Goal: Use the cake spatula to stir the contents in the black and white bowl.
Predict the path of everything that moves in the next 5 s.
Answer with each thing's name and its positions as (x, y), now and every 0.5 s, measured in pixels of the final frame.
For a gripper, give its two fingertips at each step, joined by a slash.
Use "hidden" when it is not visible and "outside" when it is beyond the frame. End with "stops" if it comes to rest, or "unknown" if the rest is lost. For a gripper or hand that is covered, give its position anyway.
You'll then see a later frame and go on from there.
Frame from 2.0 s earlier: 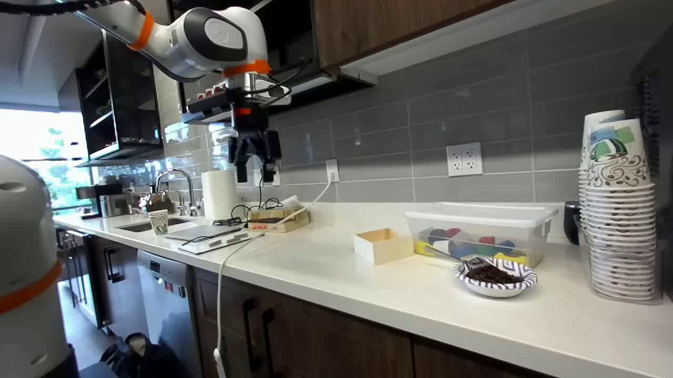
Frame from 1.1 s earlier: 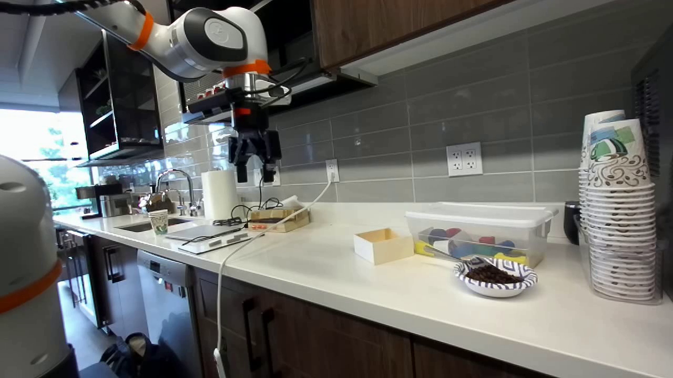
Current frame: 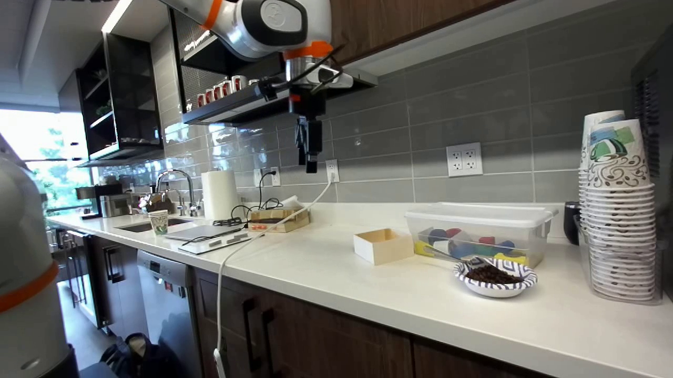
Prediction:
gripper: (312, 173)/(303, 166) (360, 176)/(359, 164) (388, 198)/(397, 183) (402, 220)/(421, 206) (407, 238)/(431, 226) (417, 243)/(443, 232) (419, 247)/(444, 237) (421, 246)/(446, 236) (436, 244)/(460, 229) (420, 245)/(443, 232) (407, 255)/(433, 241)

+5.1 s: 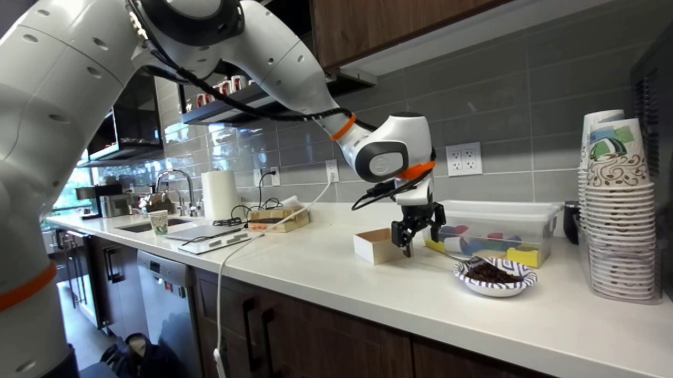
metal cake spatula: (465, 262) (465, 262) (465, 262) (465, 262) (465, 264) (464, 266) (460, 255) (451, 237) (445, 237) (440, 243) (433, 248)
black and white patterned bowl: (495, 277) (495, 277) (495, 277) (495, 277) (495, 278) (480, 284) (470, 288) stops
gripper: (408, 255)/(433, 241) (413, 257)/(440, 242) (411, 257)/(437, 242) (413, 259)/(438, 246) (422, 259)/(431, 254) (427, 256)/(428, 255) (428, 241)/(428, 240) (415, 219)/(416, 218) (409, 208)/(410, 207) (399, 209)/(400, 208) (395, 216)/(396, 215)

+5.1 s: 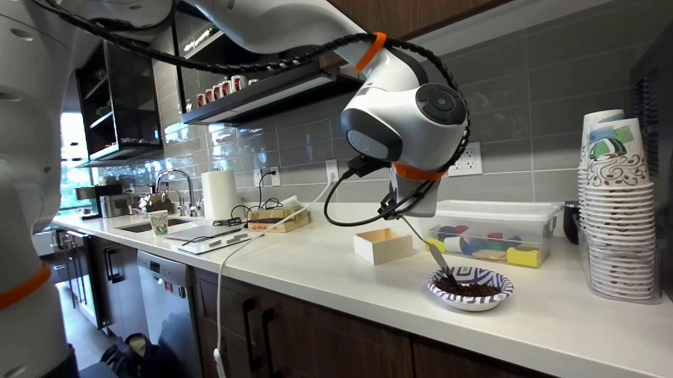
metal cake spatula: (432, 249) (438, 251) (448, 251) (452, 245) (454, 238) (441, 233) (431, 235) (442, 235) (450, 234) (444, 234) (435, 232)
black and white patterned bowl: (470, 288) (475, 290) (481, 293) (481, 289) (481, 284) (475, 271) (467, 261) stops
gripper: (395, 217)/(396, 216) (402, 219)/(403, 218) (413, 216)/(414, 216) (420, 218)/(421, 217) (415, 208)/(415, 208) (397, 201)/(398, 200) (396, 203)/(397, 202) (414, 205)/(415, 204) (411, 203)/(412, 202) (403, 200)/(404, 200) (395, 196)/(396, 196)

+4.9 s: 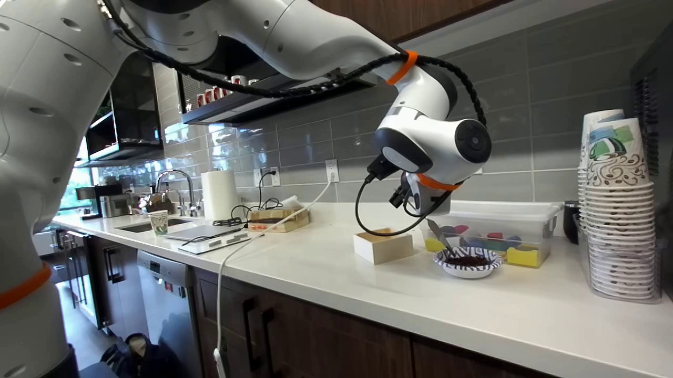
metal cake spatula: (434, 231) (439, 235) (444, 240) (447, 243) (450, 241) (455, 237) (448, 234) (438, 232) (434, 232) (435, 236) (456, 237)
black and white patterned bowl: (468, 262) (471, 262) (475, 262) (477, 262) (477, 262) (476, 262) (467, 261) (461, 264) (457, 267) (457, 271) (475, 272)
gripper: (396, 197)/(396, 196) (399, 199)/(400, 198) (412, 203)/(413, 203) (416, 208)/(417, 207) (414, 208)/(414, 207) (416, 206)/(417, 206) (412, 202)/(412, 201) (410, 195)/(411, 195) (410, 193)/(411, 192) (414, 193)/(415, 193) (440, 197)/(441, 197)

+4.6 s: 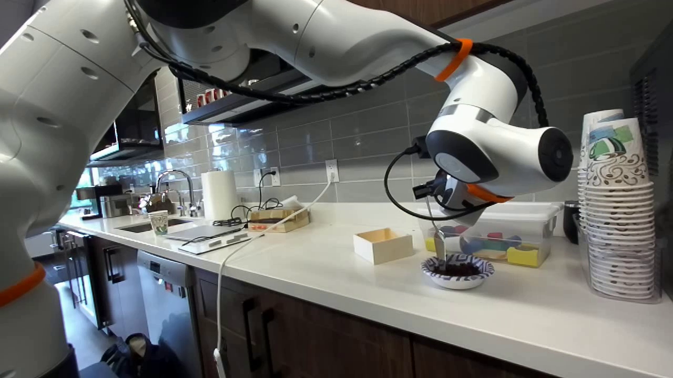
metal cake spatula: (437, 237) (460, 237) (483, 237) (490, 237) (489, 237) (480, 233) (466, 232) (468, 236) (485, 238) (481, 233) (476, 227)
black and white patterned bowl: (457, 271) (479, 272) (500, 273) stops
gripper: (418, 194)/(419, 193) (444, 198)/(445, 198) (456, 203)/(458, 203) (462, 206)/(463, 205) (452, 204)/(453, 204) (448, 199)/(449, 198) (433, 197)/(434, 197) (439, 203)/(440, 203) (454, 205)/(455, 204) (450, 204)/(451, 203) (437, 200)/(438, 199)

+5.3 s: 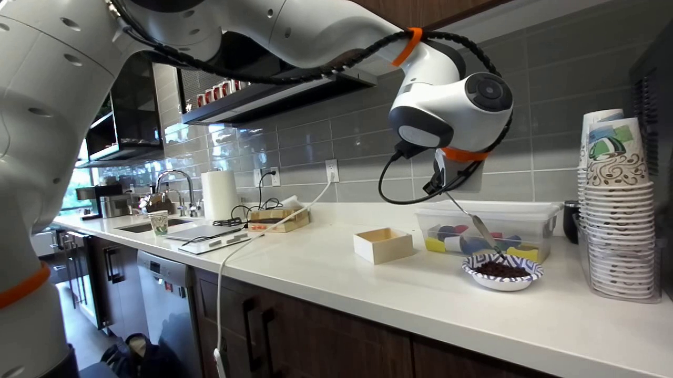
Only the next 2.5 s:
metal cake spatula: (473, 220) (468, 235) (470, 251) (473, 256) (474, 258) (476, 265)
gripper: (437, 193)/(438, 192) (432, 212)/(433, 211) (434, 233)/(435, 233) (434, 245)/(434, 244) (436, 247)/(441, 243) (434, 251)/(451, 235)

